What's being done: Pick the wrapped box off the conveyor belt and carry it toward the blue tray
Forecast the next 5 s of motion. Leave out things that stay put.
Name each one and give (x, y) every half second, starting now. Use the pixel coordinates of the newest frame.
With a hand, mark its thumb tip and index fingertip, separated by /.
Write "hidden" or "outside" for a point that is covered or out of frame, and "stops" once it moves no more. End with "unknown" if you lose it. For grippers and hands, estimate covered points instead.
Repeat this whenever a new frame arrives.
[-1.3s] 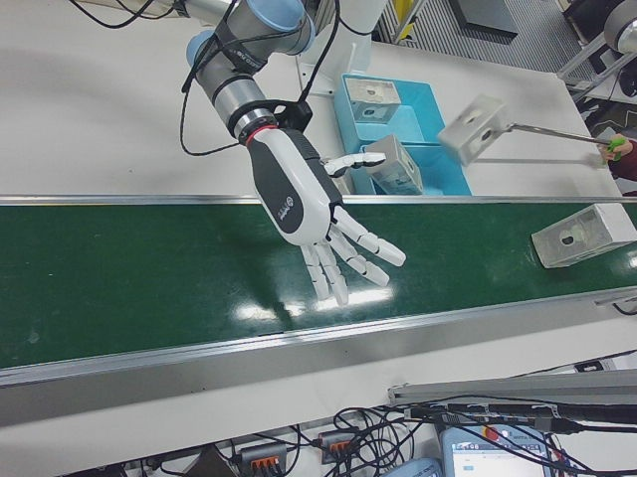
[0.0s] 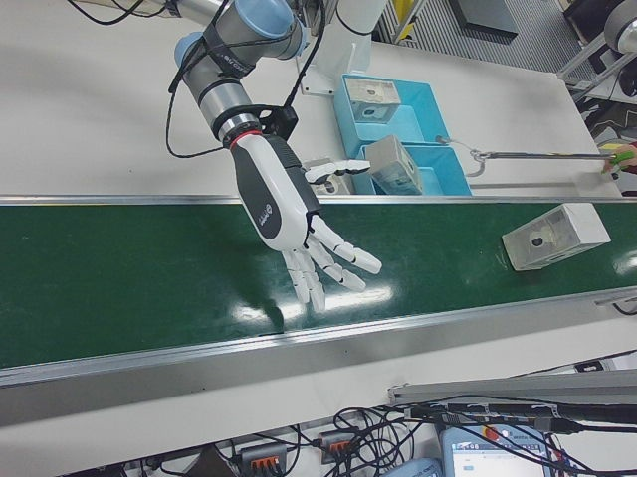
wrapped white box: (555, 236) (543, 237) (531, 237) (519, 238) (505, 238) (492, 239) (478, 239) (463, 240) (448, 241) (432, 241) (415, 241)
wrapped white box: (393, 167) (470, 174) (546, 181) (596, 186) (600, 187) (607, 186) (622, 181) stops
metal reacher tool with green handle: (538, 156) hidden hidden hidden hidden (549, 148) stops
white five-fingered robot hand: (368, 165)/(380, 267) (368, 164)/(381, 263) (368, 163)/(381, 259) (366, 160)/(380, 254) (363, 154)/(377, 246) (361, 150)/(375, 241) (361, 151)/(374, 241) (365, 160)/(378, 249) (369, 170)/(381, 258) (377, 182)/(390, 269) (396, 198)/(409, 285)

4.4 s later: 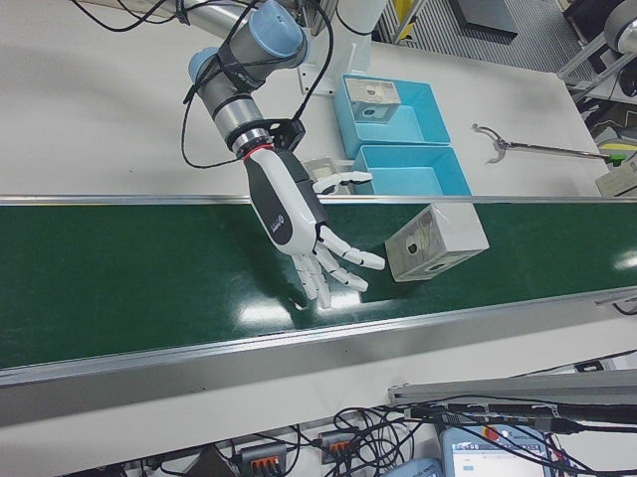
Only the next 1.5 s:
wrapped white box: (437, 241) (419, 241) (419, 227) (431, 202)
white five-fingered robot hand: (371, 177)/(384, 264) (391, 194)/(404, 280) (412, 189)/(422, 267) (435, 169)/(440, 233)

